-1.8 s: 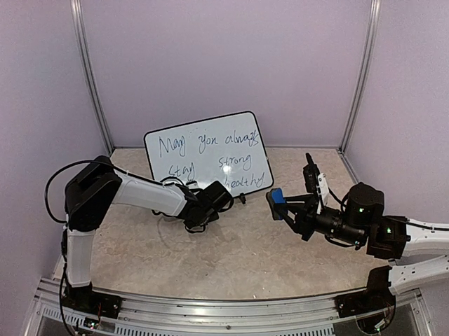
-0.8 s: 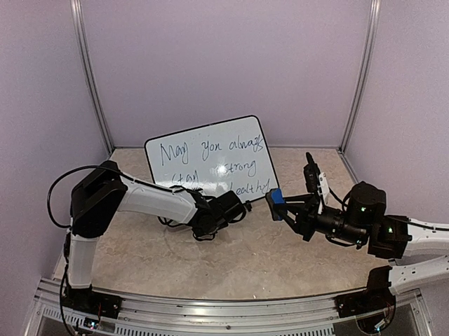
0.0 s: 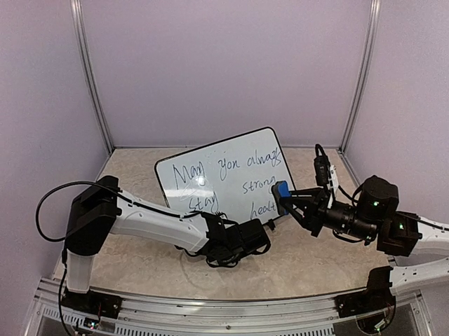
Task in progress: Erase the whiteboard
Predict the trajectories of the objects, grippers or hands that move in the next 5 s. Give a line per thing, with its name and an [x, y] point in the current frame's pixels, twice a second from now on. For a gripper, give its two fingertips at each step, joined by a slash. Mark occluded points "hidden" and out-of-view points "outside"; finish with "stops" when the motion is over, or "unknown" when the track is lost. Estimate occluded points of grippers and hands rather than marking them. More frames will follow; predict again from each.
black-framed whiteboard: [227, 189] [227, 189] [227, 189] [227, 189] [227, 189] [227, 189] [228, 189] [230, 189] [234, 190] stops
blue eraser: [281, 197] [275, 197] [263, 185] [242, 170] [236, 173] [230, 178] [227, 182] [226, 183] [223, 180] [212, 179] [201, 180]
robot's left gripper: [227, 254]/[247, 245] [213, 269]/[245, 258] [159, 208]/[188, 191] [128, 151]/[145, 138] [152, 162]/[159, 155] [159, 165]/[162, 163] [163, 161]/[165, 160] [166, 159]/[166, 159] [175, 160]/[175, 160] [176, 166]/[176, 166] [176, 167]/[176, 167]
robot's right gripper: [281, 200]/[286, 195] [275, 199]/[280, 194] [263, 185]/[268, 180] [238, 174]/[246, 169] [235, 173]/[242, 167] [226, 183]/[233, 177] [224, 184]/[232, 179] [224, 185]/[231, 180] [222, 184]/[229, 179] [207, 182]/[214, 177] [197, 185]/[204, 180]

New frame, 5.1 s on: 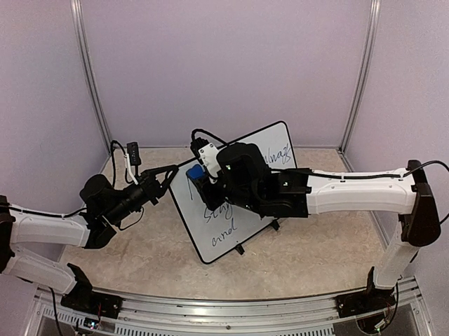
blue eraser: [199, 180] [192, 182] [199, 202] [198, 195] [196, 181] [202, 185] [203, 180] [208, 190] [211, 187] [211, 180] [216, 185]
robot's right gripper: [195, 182]/[202, 177] [189, 183]/[196, 178] [201, 208]/[208, 203] [192, 190]/[199, 185] [194, 188]/[201, 183] [206, 201]/[212, 196] [199, 180]/[206, 176] [209, 196]/[216, 192] [206, 183]/[212, 178] [213, 189]/[220, 185] [218, 196]/[224, 192]

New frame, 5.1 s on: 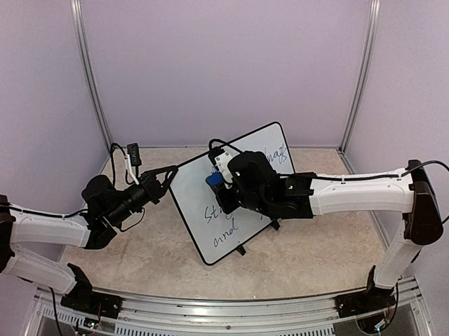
blue eraser: [217, 186] [219, 183] [224, 200] [212, 185] [224, 199] [221, 183] [224, 185] [219, 184] [223, 190] [235, 188] [245, 186]
robot's right gripper: [215, 187]/[222, 183] [217, 186]/[224, 182] [223, 203]/[229, 199] [207, 184]/[214, 180] [222, 203]/[229, 199] [214, 173]/[221, 169] [226, 193]/[232, 190] [212, 182]/[218, 178] [218, 204]/[224, 200] [236, 184]/[243, 180] [246, 193]/[252, 190]

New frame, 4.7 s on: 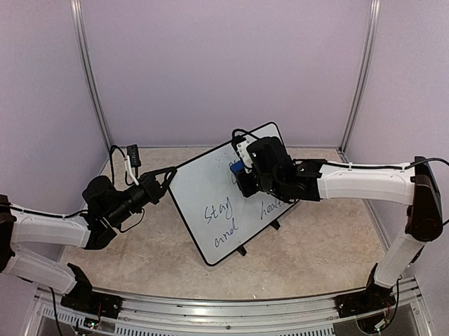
blue eraser: [240, 174] [250, 196] [237, 177] [241, 189] [235, 167] [245, 183] [242, 166] [247, 179] [249, 182] [253, 183] [254, 180]
robot's right gripper: [238, 175]/[245, 171] [251, 202]/[257, 199] [233, 174]/[239, 171] [240, 198]/[247, 194] [231, 164]/[238, 160] [247, 191]/[254, 188] [237, 160]/[243, 157] [245, 185]/[252, 182] [240, 166]/[247, 163] [249, 180]/[255, 177] [246, 168]/[252, 166]

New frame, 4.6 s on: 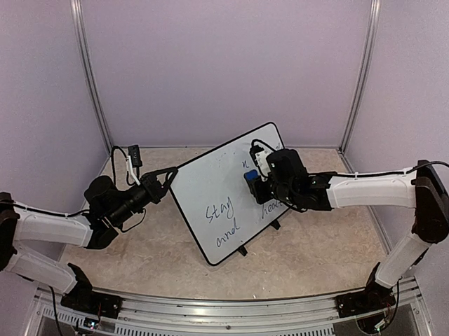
blue eraser: [253, 183] [254, 179] [254, 175] [250, 162] [257, 177] [243, 158] [228, 164] [220, 169] [239, 162] [261, 155] [268, 174]
robot's right gripper: [251, 183]/[257, 181] [246, 162]/[252, 160] [255, 182]/[261, 180] [247, 160]/[253, 158] [255, 179]/[261, 176] [238, 157]/[244, 155] [223, 167]/[229, 164] [216, 172]/[222, 168] [239, 162]/[245, 159] [259, 155]/[265, 153] [264, 171]/[270, 169]

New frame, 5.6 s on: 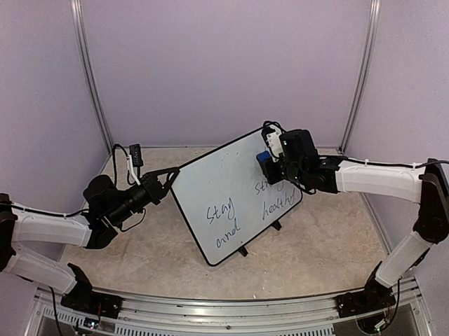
blue eraser: [266, 165] [269, 173] [268, 165] [270, 171] [273, 177] [274, 179] [271, 155] [276, 173] [274, 163] [273, 158] [276, 170]
robot's right gripper: [263, 164]/[270, 162] [266, 173]/[272, 170] [265, 163]/[271, 160] [269, 177]/[275, 174] [265, 163]/[272, 160] [272, 179]/[278, 177] [267, 155]/[273, 153] [273, 173]/[279, 172] [269, 155]/[275, 153] [271, 165]/[276, 163] [272, 162]/[278, 160]

